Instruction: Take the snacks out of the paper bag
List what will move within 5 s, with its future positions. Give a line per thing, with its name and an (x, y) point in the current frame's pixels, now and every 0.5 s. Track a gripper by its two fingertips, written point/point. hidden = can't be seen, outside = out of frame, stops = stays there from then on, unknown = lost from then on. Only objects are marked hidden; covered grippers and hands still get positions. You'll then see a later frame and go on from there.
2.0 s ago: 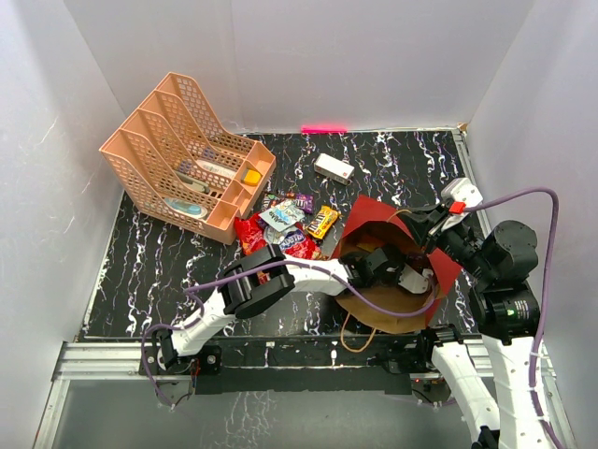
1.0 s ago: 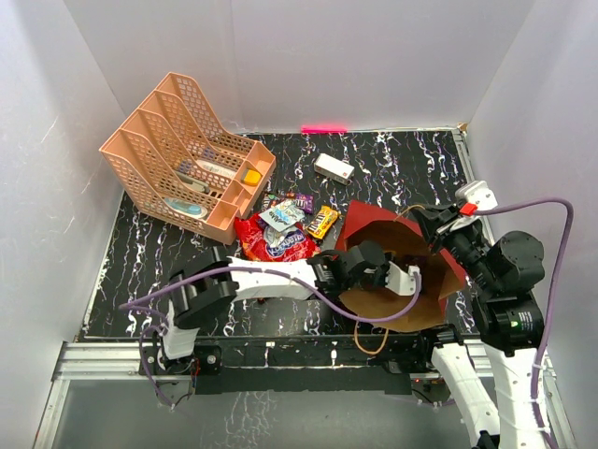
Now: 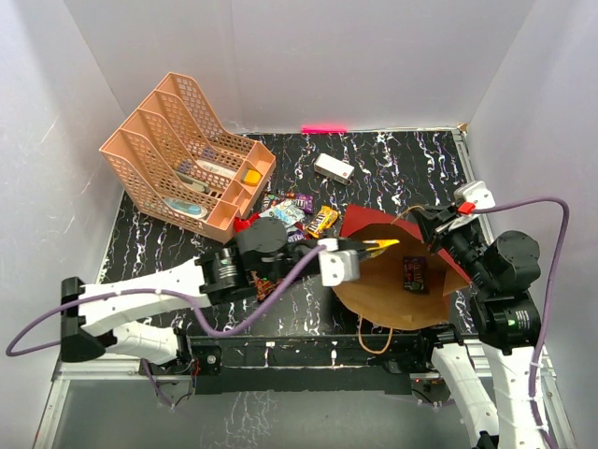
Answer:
yellow snack bar: (377, 246) (324, 178) hidden hidden (278, 220) (273, 216) (277, 211) stops
light blue snack packet: (282, 215) (282, 215) (282, 215) (285, 218) (295, 220) stops
robot's left gripper: (379, 247)/(379, 247) (322, 179)/(322, 179) (263, 166)/(263, 166) (275, 187)/(275, 187) (270, 189)/(291, 198) (304, 165)/(327, 182) (364, 244)/(365, 274) (389, 301)/(386, 315) (393, 293)/(392, 305) (404, 279)/(403, 296) (408, 273)/(406, 289)
robot's right gripper: (412, 204)/(413, 203) (409, 206)/(410, 205) (409, 207)/(410, 207) (410, 208)/(411, 208) (411, 210)/(411, 209) (409, 211)/(409, 210) (402, 215)/(402, 215) (386, 229)/(387, 228) (389, 224)/(390, 223) stops

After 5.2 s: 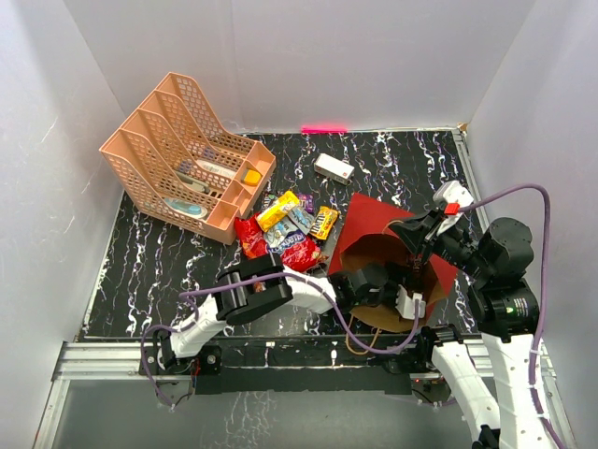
red paper bag: (392, 262) (392, 251) (393, 261) (396, 261) (397, 253) (397, 252) (396, 251) (389, 251) (386, 249) (397, 241) (408, 239)
brown candy packet: (418, 269) (417, 265) (397, 271) (383, 265) (364, 235) (313, 171) (293, 169) (300, 190) (306, 210) (308, 219) hidden
robot's left gripper: (409, 271)/(407, 286) (414, 264)/(413, 266) (398, 264)/(398, 264) (387, 259)/(387, 259) (356, 213)/(356, 213) (278, 141)/(278, 141) (294, 165)/(294, 165) (313, 175)/(313, 175) (297, 200)/(297, 200) (283, 192)/(302, 198) (293, 198)/(313, 209)
robot's right gripper: (388, 220)/(389, 219) (389, 218)/(390, 218) (396, 215)/(396, 215) (403, 212)/(403, 212) (408, 211)/(408, 210) (410, 210)/(411, 210) (410, 208)/(411, 207) (406, 203)/(407, 203) (424, 167)/(425, 167) (453, 182)/(454, 183) (491, 201)/(492, 201)

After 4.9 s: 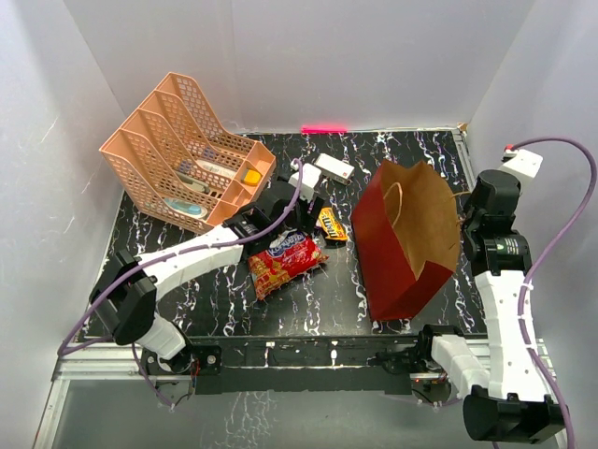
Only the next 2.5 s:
red paper bag: (406, 239) (419, 240) (425, 243) stops
robot's left gripper: (294, 198)/(314, 210) (289, 192)/(312, 205) (289, 194)/(313, 207) (265, 182)/(294, 192) (219, 138)/(257, 138) (140, 123)/(182, 124)
robot's right gripper: (487, 197)/(488, 197) (512, 208)/(512, 209) (509, 215)/(511, 217) (481, 196)/(520, 214) (442, 159)/(487, 159) (458, 148)/(508, 139)

